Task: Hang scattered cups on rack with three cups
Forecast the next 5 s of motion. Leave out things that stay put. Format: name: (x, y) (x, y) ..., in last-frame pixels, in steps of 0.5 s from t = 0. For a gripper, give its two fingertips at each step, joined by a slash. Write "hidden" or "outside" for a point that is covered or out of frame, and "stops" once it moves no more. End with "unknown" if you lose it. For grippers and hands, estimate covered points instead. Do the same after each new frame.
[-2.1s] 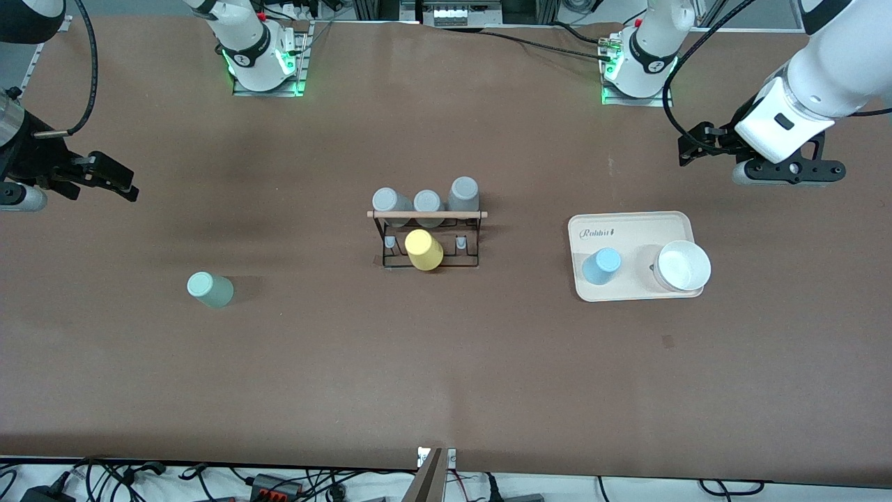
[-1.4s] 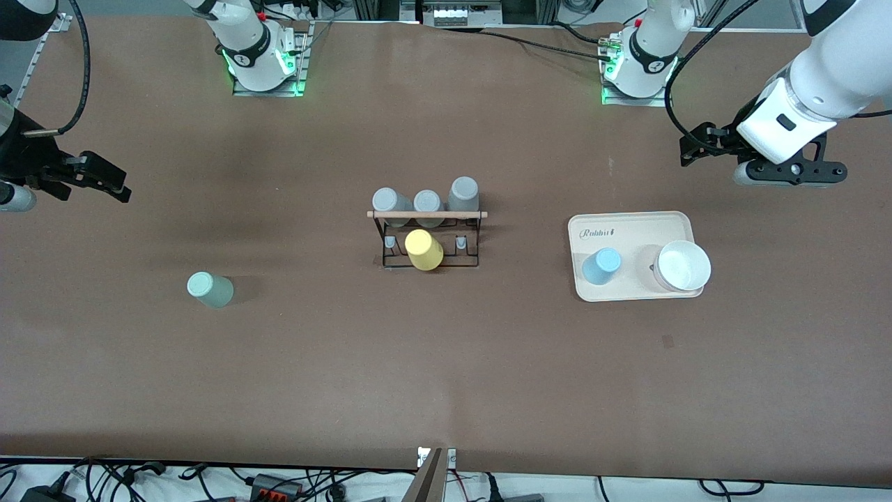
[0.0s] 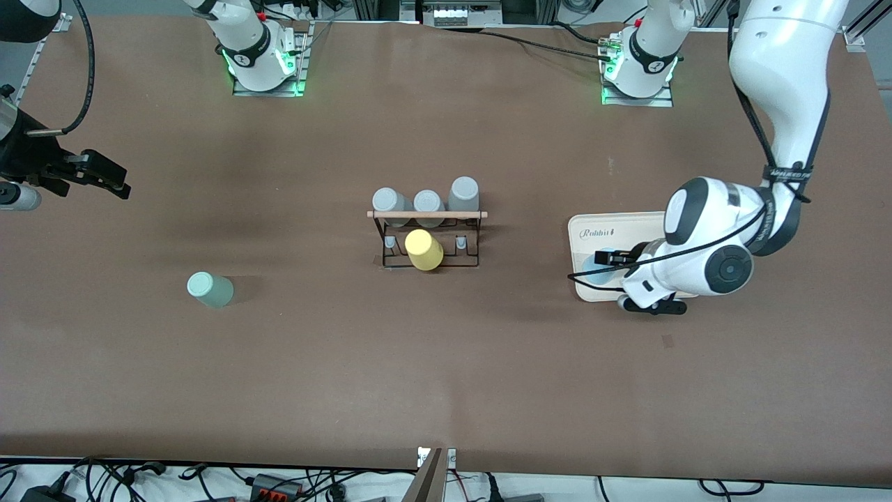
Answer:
light blue cup: (602, 265) (602, 265) (602, 265) (602, 265) hidden hidden hidden hidden hidden hidden (461, 252)
robot's left gripper: (599, 258)/(637, 260) (587, 263)/(624, 266) (588, 259)/(623, 263) (588, 260)/(613, 263) (539, 230)/(567, 239) (480, 221)/(510, 230) (450, 229)/(480, 236) (447, 228)/(476, 235) (450, 232)/(478, 238) (454, 248)/(496, 255) (600, 267)/(649, 261)
robot's right gripper: (69, 191)/(125, 194) (69, 191)/(125, 194) (69, 191)/(125, 194) (69, 191)/(125, 194) (69, 191)/(125, 194) (70, 191)/(126, 194) (70, 191)/(126, 194) (79, 197)/(133, 200) (125, 243)/(172, 246) (158, 284)/(200, 283) (170, 288)/(209, 286)

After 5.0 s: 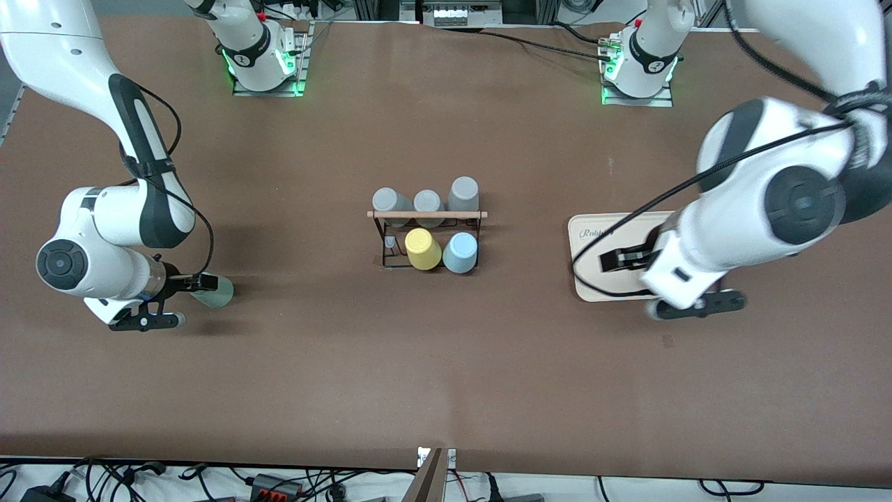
mint green cup: (210, 289) (210, 289) (209, 291) (230, 289) (286, 277) (349, 264) (377, 252) (389, 249) stops
robot's left gripper: (606, 266)/(655, 260) (645, 217)/(700, 209) (639, 187)/(692, 182) (689, 194)/(740, 188) (687, 186)/(739, 181) (686, 165)/(740, 160) (699, 168)/(752, 161) (699, 168)/(752, 161) (700, 167)/(753, 163) (709, 168)/(764, 173) (710, 168)/(765, 173)
robot's right gripper: (171, 288)/(210, 286) (178, 286)/(216, 284) (186, 286)/(212, 285) (198, 286)/(227, 283) (266, 269)/(296, 270) (327, 250)/(356, 255) (357, 234)/(386, 241) (367, 232)/(395, 238) (377, 238)/(403, 244) (364, 242)/(404, 250) (290, 259)/(333, 273)

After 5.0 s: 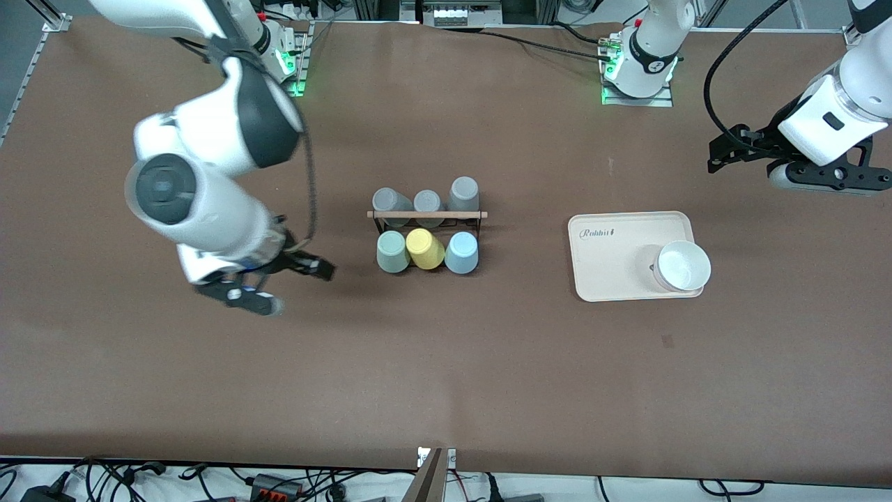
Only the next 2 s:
robot's right gripper: (282, 260)/(326, 274) (153, 259)/(200, 272) (96, 228)/(147, 239) (106, 200)/(156, 209) (101, 196)/(151, 205)

